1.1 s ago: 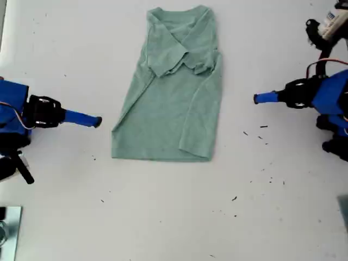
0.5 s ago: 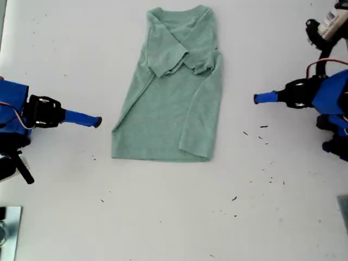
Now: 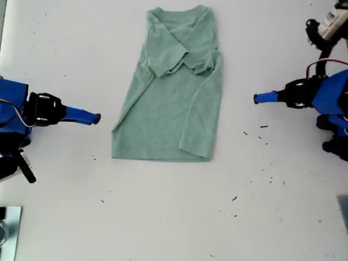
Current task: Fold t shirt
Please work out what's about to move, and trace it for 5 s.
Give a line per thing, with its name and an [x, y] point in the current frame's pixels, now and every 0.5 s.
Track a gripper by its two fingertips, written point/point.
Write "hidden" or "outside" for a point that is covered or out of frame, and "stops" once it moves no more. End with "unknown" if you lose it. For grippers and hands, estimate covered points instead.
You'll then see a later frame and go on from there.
green t-shirt: [172, 91] [172, 91] [172, 91] [172, 91] [165, 94] [160, 95] [164, 93] [167, 91] stops
robot's left gripper: [95, 125]/[98, 124] [81, 126]/[81, 126] [81, 130]/[99, 130] [100, 131]/[120, 133] [102, 130]/[103, 130] [131, 127]/[131, 127] [146, 134]/[165, 139] [88, 113]/[93, 112] [98, 132]/[115, 134] [117, 143]/[134, 148] [139, 153]/[143, 155]
robot's right gripper: [271, 96]/[260, 98] [268, 104]/[257, 102] [267, 107]/[256, 104] [266, 108]/[257, 106] [266, 108]/[258, 106] [267, 108]/[259, 106] [266, 109]/[258, 108] [267, 109]/[264, 109] [241, 127]/[230, 129] [191, 151]/[169, 159] [190, 155]/[184, 157]

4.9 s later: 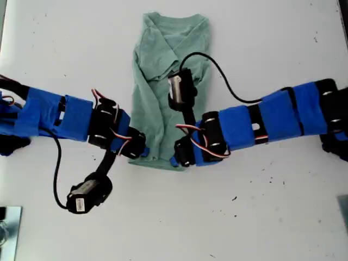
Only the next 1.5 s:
green t-shirt: [168, 91] [172, 101] [167, 92] [165, 79]
robot's left gripper: [134, 151]/[142, 155] [162, 172]/[162, 172] [163, 130]/[164, 130] [147, 48]/[156, 46]
robot's right gripper: [191, 155]/[180, 159] [203, 157]/[203, 157] [192, 102]/[191, 102] [196, 36]/[184, 39]

